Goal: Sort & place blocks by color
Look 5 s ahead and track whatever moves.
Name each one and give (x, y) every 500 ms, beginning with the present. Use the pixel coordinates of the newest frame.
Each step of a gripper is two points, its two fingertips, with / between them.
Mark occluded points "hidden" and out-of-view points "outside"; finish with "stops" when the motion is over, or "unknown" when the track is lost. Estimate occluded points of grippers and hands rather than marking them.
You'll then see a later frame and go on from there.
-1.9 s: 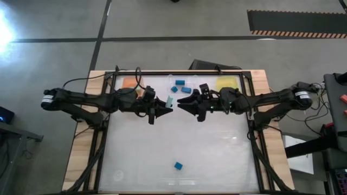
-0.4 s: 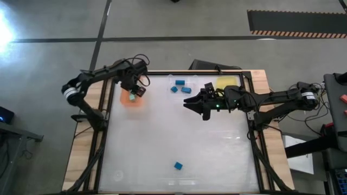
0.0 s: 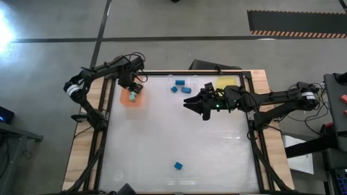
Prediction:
robot's left gripper: (127, 89)/(130, 91) (126, 88)/(130, 90) (128, 87)/(132, 89) (142, 84)/(146, 87) (150, 86)/(153, 89) (153, 93)/(155, 97) stops
robot's right gripper: (183, 104)/(184, 101) (183, 104)/(184, 101) (183, 106)/(184, 103) (184, 125)/(185, 123) (184, 148)/(187, 145) (185, 161)/(187, 155) (178, 170)/(180, 164) (176, 168)/(178, 163) (177, 169)/(179, 162) (179, 167)/(180, 163) (179, 149)/(180, 144)

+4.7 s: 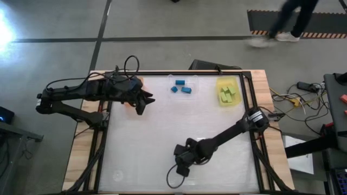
blue cube: hidden hidden (181, 102) (180, 96) (179, 88) (178, 83) (178, 85) (179, 87) stops
robot's left gripper: (153, 96)/(155, 100) (156, 92)/(158, 96) (161, 84)/(162, 88) (161, 81)/(162, 84) (160, 77)/(162, 80) (159, 76)/(161, 79) (159, 76)/(161, 78) (159, 76)/(161, 78) (159, 76)/(161, 78) (155, 81)/(157, 85) (148, 100)/(148, 104)
robot's right gripper: (179, 162)/(181, 158) (179, 137)/(180, 133) (179, 110)/(181, 106) (182, 94)/(184, 91) (178, 84)/(181, 82) (181, 79)/(183, 77) (181, 80)/(184, 78) (182, 84)/(185, 82) (181, 85)/(185, 82) (178, 86)/(182, 82) (173, 102)/(174, 96)

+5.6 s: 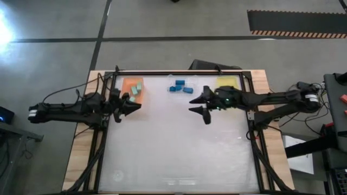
robot's left gripper: (141, 105)/(141, 106) (139, 108)/(138, 109) (134, 108)/(134, 109) stops
robot's right gripper: (188, 109)/(188, 103) (200, 109)/(200, 102) (208, 107)/(208, 100) (214, 105)/(215, 98) (219, 106)/(219, 100) stops

